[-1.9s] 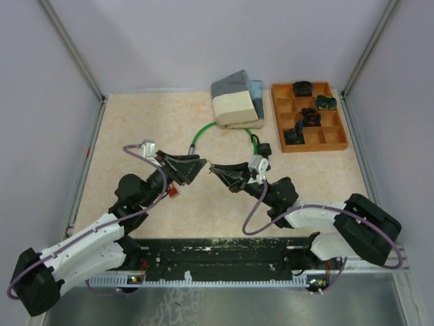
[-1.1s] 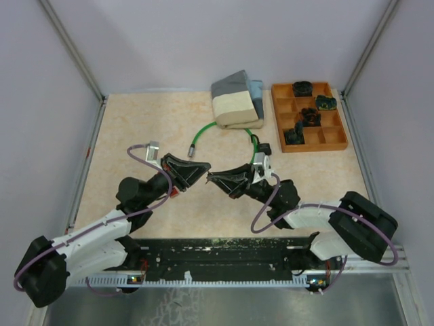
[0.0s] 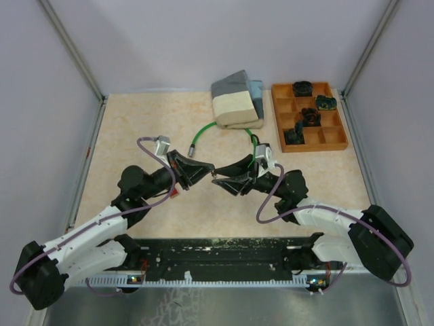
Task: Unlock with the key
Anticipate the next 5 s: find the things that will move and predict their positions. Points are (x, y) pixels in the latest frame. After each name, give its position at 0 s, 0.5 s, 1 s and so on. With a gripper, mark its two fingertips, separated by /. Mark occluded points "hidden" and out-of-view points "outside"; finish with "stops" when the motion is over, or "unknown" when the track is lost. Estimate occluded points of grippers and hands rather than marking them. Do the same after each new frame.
small silver keys on a ring: (214, 174) (214, 175) (213, 175) (213, 176) (213, 177) (212, 178) (215, 179) (221, 181) (225, 181) stops
robot's left gripper: (213, 165)/(213, 165) (214, 166)/(214, 166) (215, 165)/(215, 165) (215, 166)/(215, 166) (215, 166)/(215, 166) (214, 164)/(214, 164) (200, 156)/(210, 162) (175, 174)/(194, 168) (157, 193)/(176, 186) (167, 192)/(178, 189) (175, 191)/(181, 188)
robot's right gripper: (212, 178)/(214, 170) (213, 175)/(214, 171) (214, 176)/(214, 172) (214, 175)/(214, 173) (212, 175)/(212, 174) (212, 175)/(212, 174) (214, 173)/(214, 172) (223, 179)/(223, 179) stops

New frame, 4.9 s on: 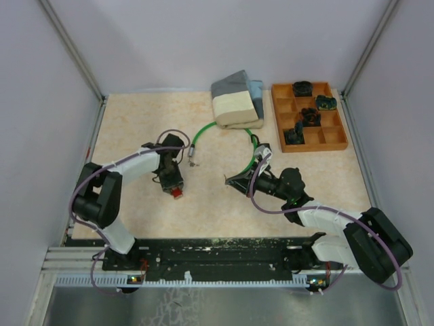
red cable padlock: (174, 189) (186, 169) (198, 170) (201, 170) stops
small silver keys on a ring: (226, 180) (220, 185) (213, 188) (212, 187) (212, 187) (212, 186) (212, 185) stops
robot's left gripper: (173, 193)/(180, 190) (187, 174)/(193, 170) (201, 174)/(205, 170) (203, 176)/(207, 171) stops
robot's right gripper: (226, 180)/(227, 179) (220, 185)/(220, 185) (210, 188)/(210, 187) (209, 188)/(209, 188) stops

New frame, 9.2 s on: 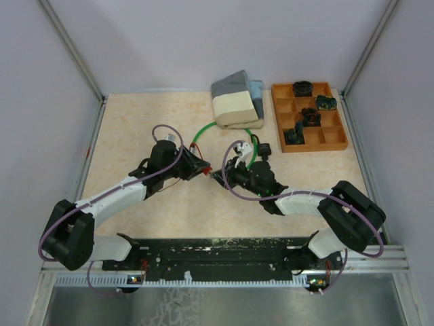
robot's left gripper: (205, 168)/(209, 164) (205, 169)/(209, 164) (209, 170)/(213, 166) (207, 171)/(210, 167) (206, 173)/(209, 168) (206, 172)/(210, 168) (207, 173)/(211, 169) (207, 176)/(211, 172) (209, 175)/(213, 171) (205, 169)/(209, 165) (198, 167)/(202, 163)
robot's right gripper: (211, 174)/(212, 173) (211, 174)/(212, 173) (214, 173)/(214, 172) (212, 173)/(213, 173) (214, 177)/(218, 175) (214, 181)/(215, 180) (213, 182)/(214, 181) (213, 183)/(213, 183) (214, 182)/(214, 181) (213, 176)/(215, 174) (214, 178)/(217, 174)

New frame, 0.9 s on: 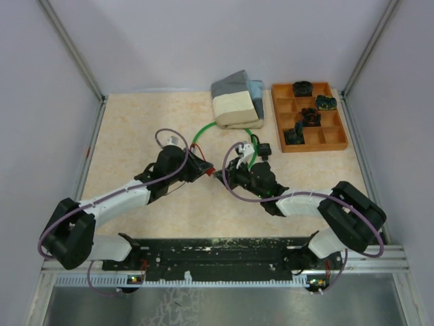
robot's left gripper: (208, 170)/(212, 166) (207, 172)/(210, 167) (206, 172)/(210, 168) (206, 172)/(210, 168) (207, 173)/(211, 169) (207, 176)/(211, 172) (209, 175)/(213, 172) (206, 171)/(210, 167) (198, 166)/(202, 162) (200, 168)/(204, 164) (201, 168)/(205, 164)
robot's right gripper: (214, 173)/(214, 172) (212, 173)/(213, 173) (213, 174)/(217, 172) (214, 181)/(216, 180) (214, 182)/(214, 181) (213, 183)/(213, 183) (214, 182)/(214, 182) (213, 178)/(214, 177) (215, 178)/(218, 174) (209, 178)/(211, 175) (209, 176)/(210, 176)

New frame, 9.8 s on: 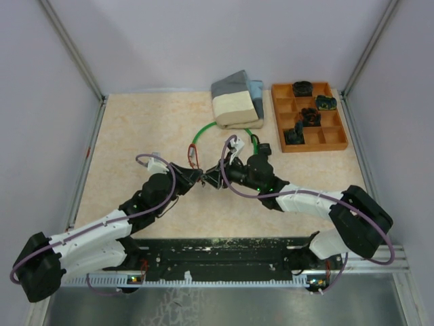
robot's left gripper: (197, 173)/(201, 170) (197, 173)/(201, 170) (197, 174)/(201, 170) (197, 174)/(201, 170) (195, 174)/(202, 167) (187, 168)/(194, 164) (198, 166)/(200, 168) (203, 167)/(203, 169) (202, 167)/(202, 167) (197, 163)/(197, 163) (199, 164)/(199, 164)
robot's right gripper: (201, 176)/(206, 172) (200, 176)/(205, 173) (200, 177)/(204, 174) (199, 177)/(202, 175) (199, 176)/(202, 174) (206, 169)/(208, 167) (205, 169)/(206, 168) (204, 172)/(204, 171) (206, 173)/(206, 171) (213, 174)/(215, 171) (208, 178)/(209, 175)

